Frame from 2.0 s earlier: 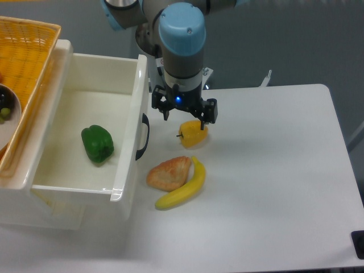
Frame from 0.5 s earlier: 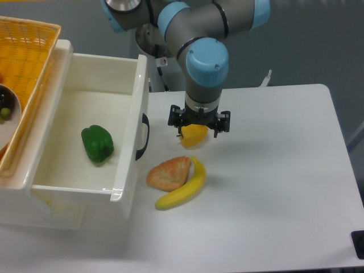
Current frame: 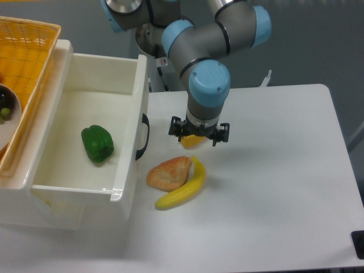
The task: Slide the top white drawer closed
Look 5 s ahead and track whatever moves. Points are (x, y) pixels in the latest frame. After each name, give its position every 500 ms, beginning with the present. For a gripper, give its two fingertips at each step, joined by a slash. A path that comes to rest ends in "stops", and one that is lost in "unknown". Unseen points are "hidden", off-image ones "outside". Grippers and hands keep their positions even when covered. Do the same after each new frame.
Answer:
white drawer with black handle: (91, 130) (91, 130) (91, 130) (91, 130) (91, 130) (91, 130) (89, 129) (85, 129) (81, 130) (76, 131) (72, 130)
green bell pepper: (97, 144) (97, 144) (97, 144) (97, 144) (97, 144) (97, 144) (95, 143) (91, 143) (87, 143) (82, 144) (78, 143)
gripper: (213, 143)/(181, 139) (205, 152)/(175, 147) (197, 156)/(167, 149) (194, 155)/(164, 149) (189, 156)/(159, 149) (188, 156)/(159, 148) (186, 155)/(156, 148) (184, 156)/(154, 148) (179, 156)/(148, 148) (174, 157)/(144, 148) (171, 156)/(140, 148)

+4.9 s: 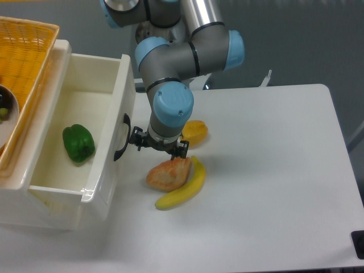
white drawer with black handle: (72, 130) (69, 129) (65, 129) (60, 128) (55, 127) (49, 127) (44, 126) (38, 126) (33, 125) (31, 125) (29, 125)
green bell pepper: (78, 143) (76, 143) (72, 142) (66, 141) (61, 141) (55, 140) (50, 140) (45, 139) (40, 139) hidden hidden
gripper: (171, 156)/(141, 148) (168, 156)/(137, 147) (165, 155)/(134, 146) (158, 154)/(128, 144) (156, 154)/(125, 144) (149, 154)/(119, 144) (145, 152)/(114, 142) (139, 152)/(109, 141) (135, 151)/(104, 141) (129, 150)/(99, 140) (129, 151)/(98, 140)

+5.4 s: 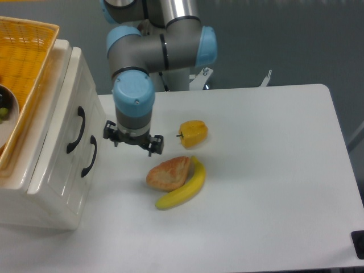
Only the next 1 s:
gripper: (143, 153)/(112, 143) (199, 146)/(168, 136) (259, 131)/(229, 120)

